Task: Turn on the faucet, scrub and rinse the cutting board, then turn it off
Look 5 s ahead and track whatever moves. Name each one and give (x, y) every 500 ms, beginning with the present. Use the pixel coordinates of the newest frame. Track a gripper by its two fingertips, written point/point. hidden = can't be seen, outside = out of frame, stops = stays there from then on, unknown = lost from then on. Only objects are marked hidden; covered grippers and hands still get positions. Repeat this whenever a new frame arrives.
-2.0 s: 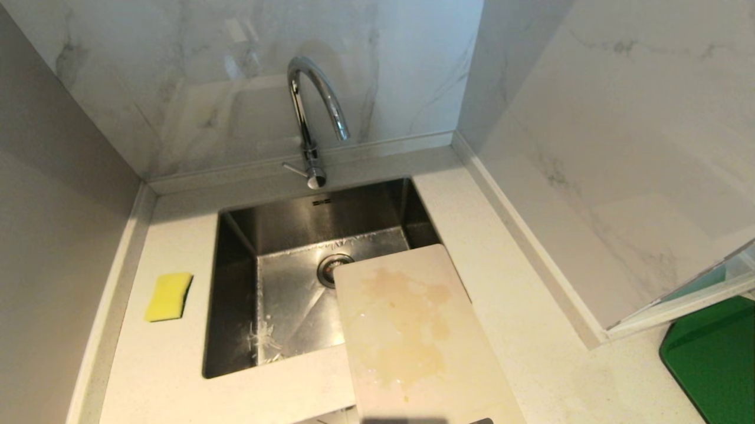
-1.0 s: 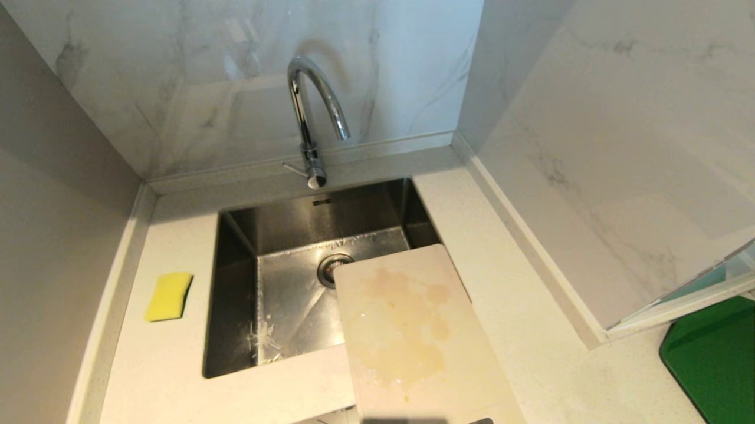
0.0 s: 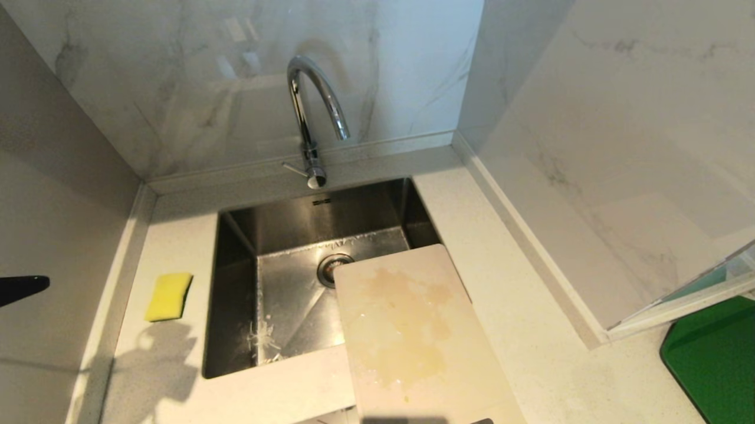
robot's left gripper: (54, 286)/(55, 286) (155, 246)/(156, 246) (213, 214)/(214, 214) (237, 184)/(237, 184) (254, 173)/(254, 173) (259, 167)/(259, 167) (264, 163)/(265, 163) (280, 169)/(281, 168) (278, 164)/(279, 164) (277, 163)/(278, 163) (281, 169)/(282, 169)

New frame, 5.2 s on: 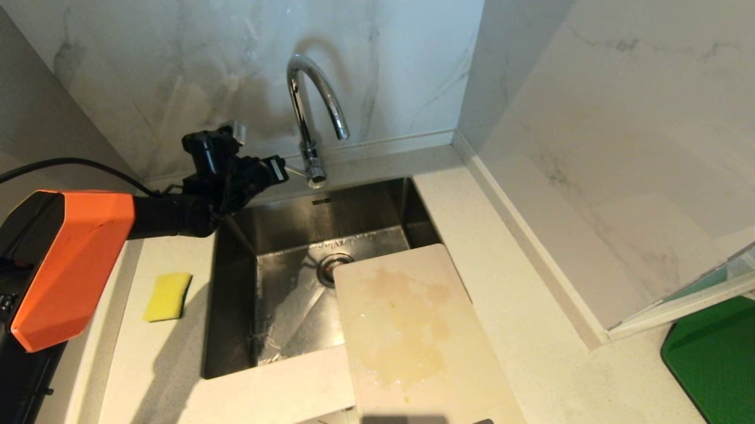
robot's left gripper: (282, 171)/(282, 171) (281, 170)/(282, 169) (269, 164)/(269, 163) (233, 160)/(234, 160) (203, 170)/(204, 170) (156, 220)/(157, 220) (137, 277)/(140, 277) (125, 292)/(158, 291) (127, 295)/(171, 291) (136, 296)/(183, 290) (143, 295)/(189, 289)

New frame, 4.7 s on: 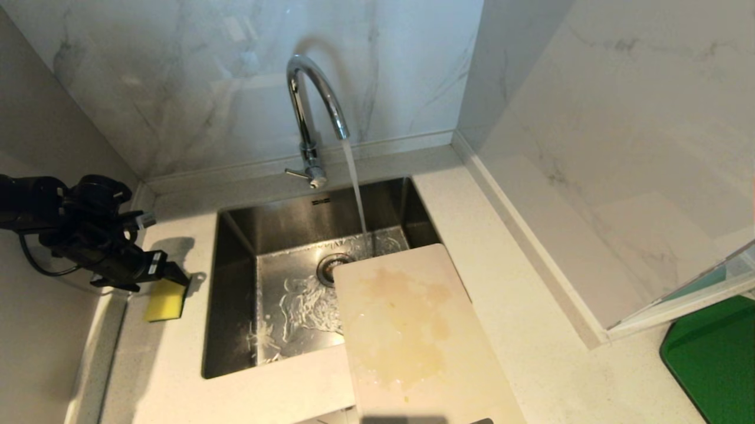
yellow and green sponge: (169, 297) (169, 297) (169, 297) (169, 296) (162, 290) (132, 272) (102, 254) (86, 245) hidden hidden hidden
robot's left gripper: (139, 295)/(186, 289) (145, 295)/(191, 289) (150, 296)/(196, 290) (165, 295)/(185, 292) (176, 289)/(177, 289) (173, 252)/(175, 252) (145, 231)/(146, 231) (75, 251)/(77, 251) outside outside outside

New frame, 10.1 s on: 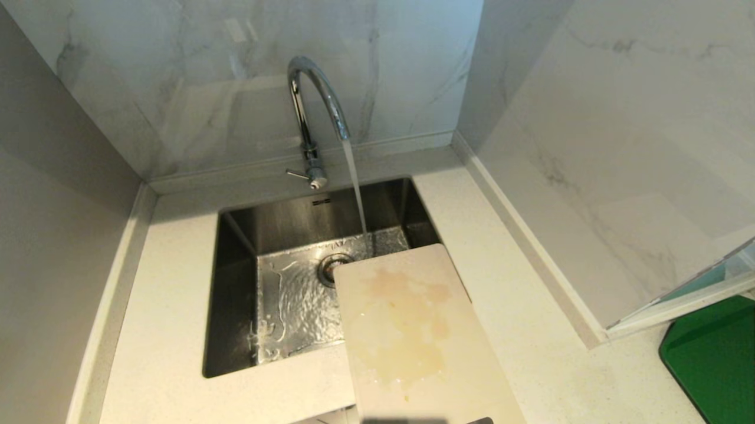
chrome faucet lever: (300, 175) (300, 175) (303, 166) (310, 143) (314, 131) stops
robot's right gripper: outside outside outside outside outside outside outside outside (620, 416)/(622, 417) (533, 368)/(535, 370) (492, 344)/(501, 358)

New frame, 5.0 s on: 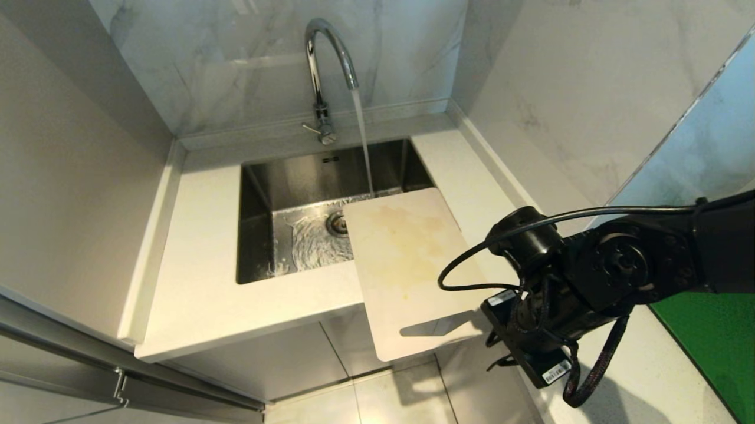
robot's right gripper: (492, 344)/(501, 358) (468, 334)/(498, 377) (444, 331)/(480, 381) (440, 335)/(477, 385) (442, 331)/(479, 382) (444, 318)/(479, 368) (443, 320)/(478, 370) (444, 324)/(478, 374) (442, 329)/(477, 378) (442, 339)/(477, 387) (440, 345)/(476, 392)

